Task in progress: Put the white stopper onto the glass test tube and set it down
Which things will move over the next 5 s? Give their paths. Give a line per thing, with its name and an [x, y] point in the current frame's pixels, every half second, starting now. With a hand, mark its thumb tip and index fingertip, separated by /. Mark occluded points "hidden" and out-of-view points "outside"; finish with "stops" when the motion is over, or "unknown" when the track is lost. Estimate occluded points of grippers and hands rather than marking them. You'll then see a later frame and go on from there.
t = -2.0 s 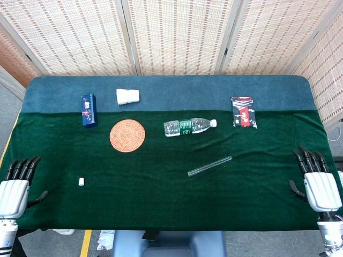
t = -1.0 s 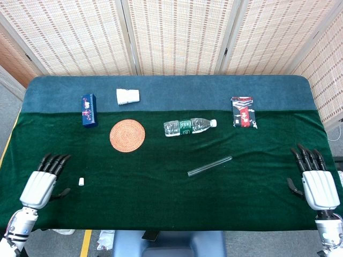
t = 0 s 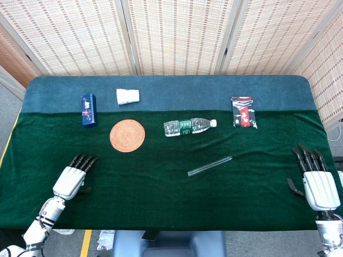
white stopper: [81, 182] [81, 182] [78, 177] [76, 173] [73, 172] stops
left robot hand: [91, 188]/[98, 157] [86, 186]/[92, 156] [83, 180]/[86, 150] [78, 172]/[80, 141] [75, 170]/[77, 140] [75, 172]/[79, 149] [78, 179]/[84, 163] [77, 178]/[80, 165] [72, 179]/[76, 167] [74, 175]/[76, 168] [74, 173]/[76, 166]

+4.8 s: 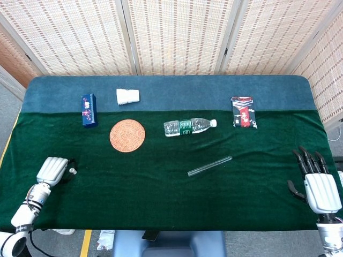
white stopper: [73, 171] [76, 168] [79, 169] [76, 171] [76, 172] [76, 172] [75, 170] [80, 160] [100, 156] [118, 158] [124, 161]
glass test tube: [210, 166] [210, 166] [210, 166] [210, 166] [210, 166] [210, 166] [209, 165] [200, 165] [176, 167] [157, 168] [151, 165]
left robot hand: [73, 174]/[76, 168] [76, 171]/[78, 164] [78, 172]/[81, 165] [75, 175]/[77, 168] [76, 176]/[78, 169] [75, 175]/[77, 168] [74, 173]/[76, 166] [78, 164]/[79, 156] [97, 160]/[98, 152] [115, 163]/[117, 154] [122, 165]/[123, 156]
right robot hand: [289, 180]/[293, 150] [279, 180]/[281, 149] [240, 179]/[234, 161] [221, 173]/[211, 160] [216, 169]/[206, 155] [215, 168]/[207, 157] [212, 167]/[206, 158] [202, 168]/[199, 158] [176, 171]/[175, 162] [156, 171]/[155, 163] [151, 169]/[149, 161]

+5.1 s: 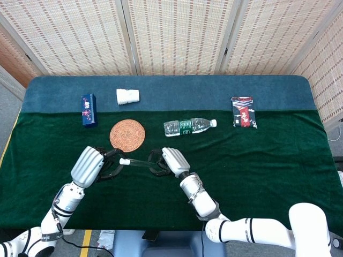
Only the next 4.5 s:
white stopper: [125, 162] [124, 161] [124, 160] [124, 160] [124, 160] [124, 160] [117, 165] [132, 170] [139, 175] [140, 175]
glass test tube: [151, 164] [151, 165] [150, 164] [148, 164] [146, 164] [145, 165] [143, 164] [157, 167] [163, 170] [163, 169]
left robot hand: [122, 165]/[124, 157] [121, 165]/[123, 156] [121, 164]/[123, 155] [121, 163]/[124, 155] [123, 164]/[126, 156] [122, 164]/[126, 156] [121, 166]/[126, 137] [110, 163]/[112, 132] [105, 161]/[105, 130] [97, 159]/[97, 128]
right robot hand: [150, 168]/[148, 161] [149, 168]/[148, 161] [149, 168]/[147, 161] [146, 167]/[145, 160] [144, 168]/[143, 160] [144, 168]/[143, 160] [147, 168]/[146, 160] [161, 169]/[159, 162] [167, 172]/[165, 164] [171, 170]/[167, 156]

